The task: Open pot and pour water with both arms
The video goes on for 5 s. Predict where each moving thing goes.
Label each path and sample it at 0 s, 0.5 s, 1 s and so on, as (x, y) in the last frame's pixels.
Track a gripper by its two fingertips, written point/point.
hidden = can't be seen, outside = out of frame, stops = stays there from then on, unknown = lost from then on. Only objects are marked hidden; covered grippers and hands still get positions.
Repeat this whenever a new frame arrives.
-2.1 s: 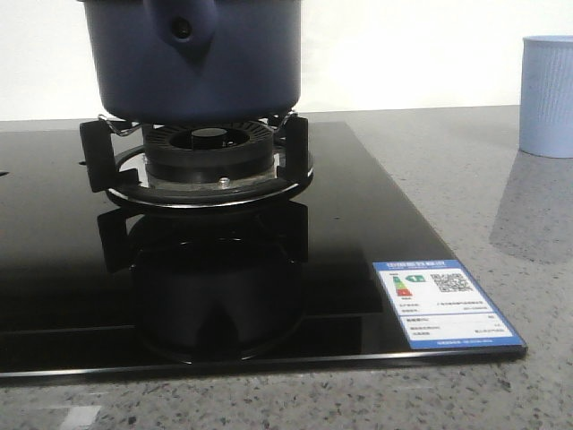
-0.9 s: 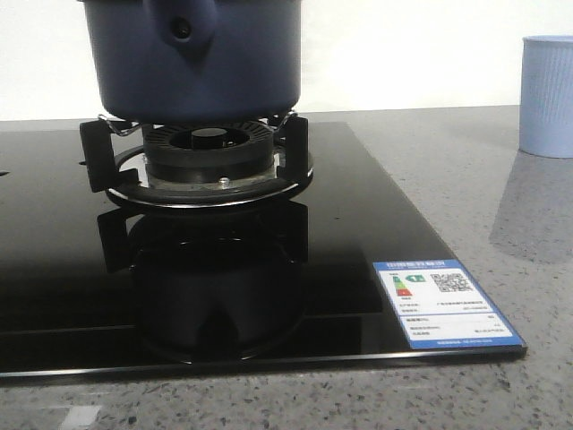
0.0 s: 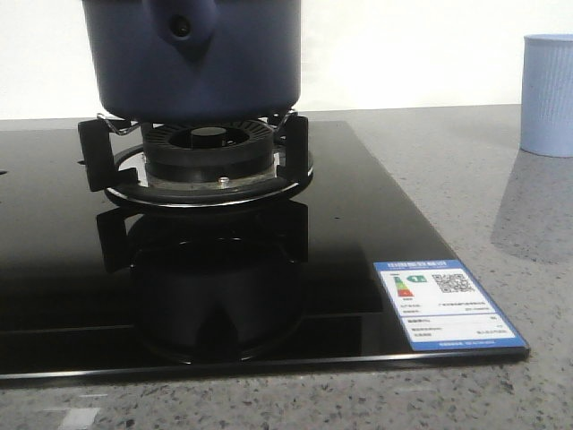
right gripper: outside outside outside outside outside outside outside outside outside (564, 100)/(571, 100) (546, 92)/(571, 94)

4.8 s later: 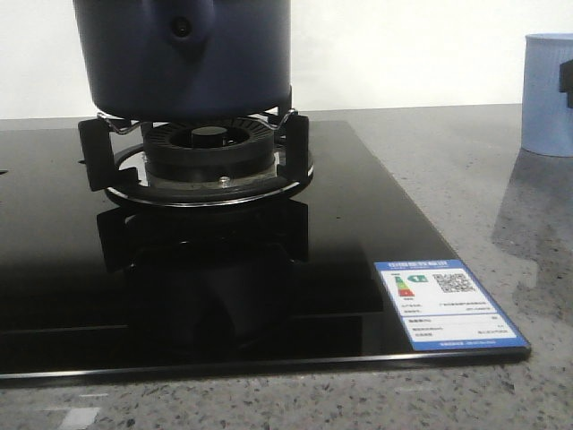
right gripper: (562, 86)/(571, 90) (523, 100)/(571, 100) (514, 111)/(571, 109) (521, 102)/(571, 102) outside outside outside outside outside outside outside

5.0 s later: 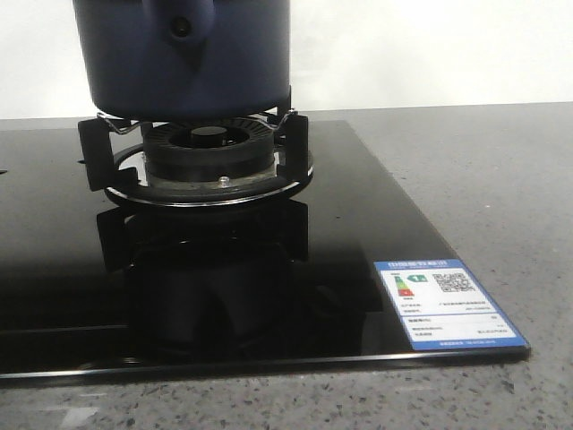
light blue ribbed cup: hidden hidden hidden hidden hidden (558, 64) (554, 84) (552, 97) stops
right gripper: outside outside outside outside outside (526, 82)/(571, 77) (521, 89)/(571, 84) (517, 93)/(571, 89) (542, 107)/(571, 99) (566, 90)/(571, 88) outside

